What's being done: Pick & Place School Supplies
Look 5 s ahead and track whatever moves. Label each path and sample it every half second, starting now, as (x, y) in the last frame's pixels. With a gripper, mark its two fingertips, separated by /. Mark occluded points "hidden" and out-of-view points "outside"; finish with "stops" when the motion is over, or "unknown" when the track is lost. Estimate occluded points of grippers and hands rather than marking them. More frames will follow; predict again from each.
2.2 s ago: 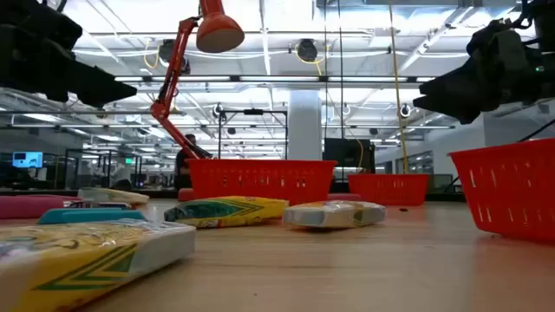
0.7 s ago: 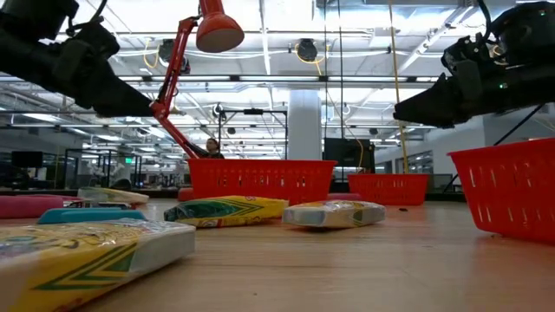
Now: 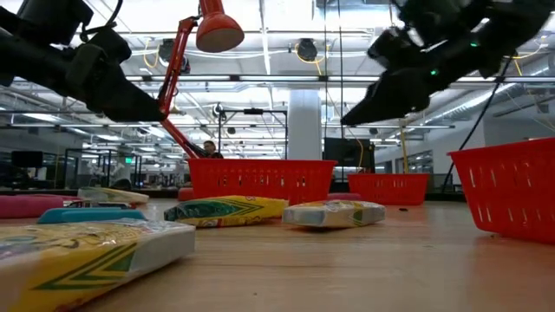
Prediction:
pink-handled can opener: (330, 198) (330, 198) (330, 198) hidden hidden hidden hidden hidden hidden (284, 132) (268, 114)
robot's right gripper: (341, 135)/(339, 133) (329, 166)/(329, 162) (332, 183)/(330, 180) (326, 201)/(325, 197) (334, 208)/(333, 202) (338, 208)/(338, 203) (334, 212)/(334, 208) (335, 216)/(335, 215) (308, 202)/(308, 201) (301, 144)/(301, 143) (289, 139)/(288, 140)

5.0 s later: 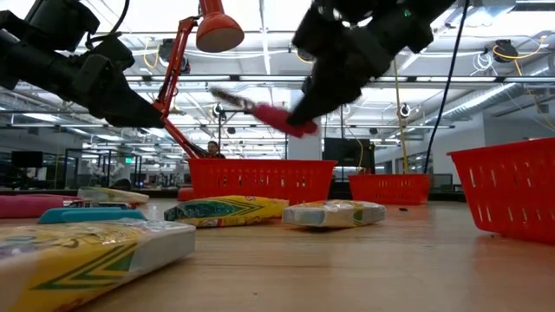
pink-handled can opener: (268, 114) (260, 143) hidden hidden hidden hidden hidden hidden hidden hidden hidden
red plastic basket: (261, 183) (267, 184) (270, 184) (271, 185) (271, 185) (271, 185) (271, 185) (272, 184) (275, 184) (280, 184) (281, 184)
robot's left gripper: (167, 125)/(164, 116) (167, 125)/(164, 116) (167, 125)/(164, 116) (166, 126)/(164, 117) (166, 126)/(164, 117) (176, 134)/(176, 125) (219, 169)/(218, 170) (231, 202)/(228, 208) (238, 205)/(236, 209) (241, 187)/(241, 189) (262, 154)/(262, 155)
robot's right gripper: (289, 139)/(288, 140) (281, 176)/(280, 176) (291, 185)/(291, 185) (296, 187)/(293, 188) (269, 138)/(269, 136) (269, 132)/(272, 132) (298, 140)/(298, 138) (339, 134)/(340, 132) (343, 140)/(344, 139) (336, 138)/(337, 139) (305, 141)/(308, 141)

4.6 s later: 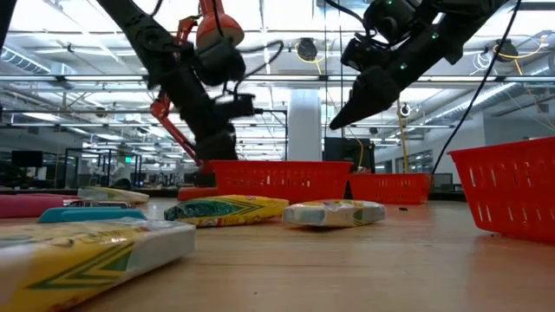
pink-handled can opener: hidden (275, 141) (282, 130) (283, 129) (285, 126) (285, 121) (279, 136) (273, 153) hidden hidden hidden
robot's left gripper: (244, 176)/(244, 177) (265, 149)/(266, 150) (277, 138)/(277, 139) (279, 135)/(279, 136) (281, 133)/(281, 134) (281, 128)/(280, 130) (256, 113)/(253, 120) (212, 103)/(211, 108) (203, 115)/(204, 122) (140, 135)/(131, 137) (74, 173)/(59, 181)
robot's right gripper: (330, 138)/(331, 138) (304, 142)/(307, 142) (300, 140)/(303, 141) (295, 134)/(297, 135) (297, 136)/(298, 137) (299, 130)/(297, 132) (295, 158)/(294, 160) (295, 171)/(294, 172) (294, 168)/(293, 172) (288, 153)/(286, 155) (293, 138)/(289, 139)

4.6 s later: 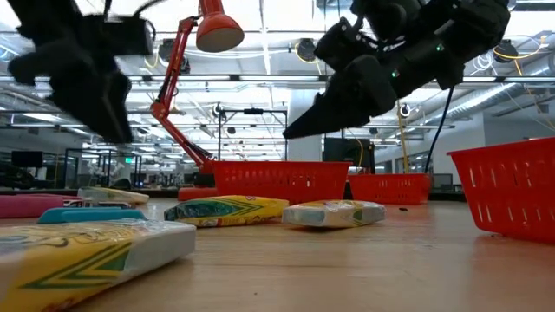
pink-handled can opener: (48, 206) (49, 206) (50, 206) (51, 206) (51, 206) (56, 207) (108, 161) (182, 134) (250, 145) (284, 161) (282, 162)
robot's left gripper: (129, 146)/(117, 151) (62, 179)/(46, 189) (58, 187)/(44, 199) (69, 177)/(44, 190) (58, 200)/(30, 209) (51, 214)/(46, 216) (94, 168)/(91, 169) (176, 144)/(174, 145) (249, 153)/(248, 153) (267, 174)/(265, 176) (272, 166)/(263, 175)
robot's right gripper: (287, 146)/(286, 148) (295, 142)/(291, 141) (294, 139)/(290, 137) (294, 140)/(290, 138) (296, 141)/(291, 139) (296, 140)/(291, 138) (296, 140)/(291, 138) (332, 75)/(329, 77) (371, 81)/(367, 85) (374, 91)/(369, 93) (374, 94)/(369, 96)

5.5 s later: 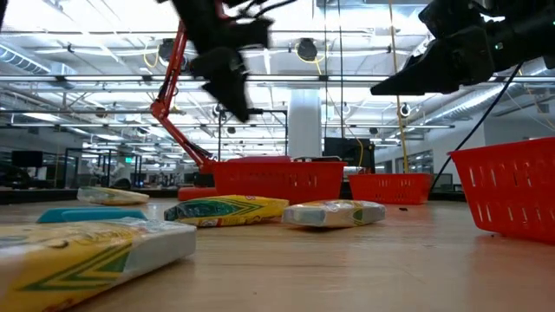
yellow crayon box: (113, 196) (113, 196) (113, 196) (113, 196) (145, 175) (177, 155) (224, 146) (272, 137) (311, 128) (318, 122) (327, 123)
robot's left gripper: (247, 122)/(243, 127) (135, 171)/(133, 177) (114, 187)/(116, 193) (104, 200)/(108, 205) (128, 199)/(129, 200) (181, 159)/(183, 160) (243, 158)/(244, 160) (294, 139)/(295, 141) (314, 130)/(315, 131) (320, 124)/(321, 126) (329, 127)/(331, 128)
robot's right gripper: (378, 103)/(372, 105) (380, 105)/(373, 108) (380, 105)/(373, 107) (380, 105)/(373, 107) (379, 105)/(373, 107) (358, 115)/(354, 119) (346, 127)/(344, 132) (345, 120)/(342, 128) (343, 125)/(344, 136) (336, 118)/(336, 133) (333, 112)/(333, 124)

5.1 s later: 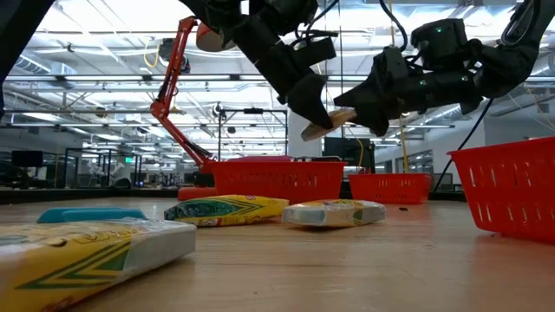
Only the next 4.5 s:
yellow crayon box: (329, 124) (333, 122) (334, 122) (336, 128) (360, 142) (383, 156) hidden hidden hidden hidden
robot's left gripper: (329, 127)/(331, 128) (334, 122)/(337, 123) (336, 119)/(338, 121) (327, 115)/(336, 122) (294, 117)/(300, 126) (244, 97)/(252, 101) (202, 89)/(209, 87) (193, 94)/(199, 91) (188, 109)/(191, 104) (186, 147)/(181, 133)
robot's right gripper: (333, 113)/(333, 124) (333, 117)/(334, 126) (334, 119)/(334, 124) (335, 128)/(336, 132) (352, 144)/(355, 146) (387, 151)/(390, 152) (391, 179)/(395, 180) (384, 176)/(396, 182) (367, 147)/(376, 154) (344, 107)/(349, 110)

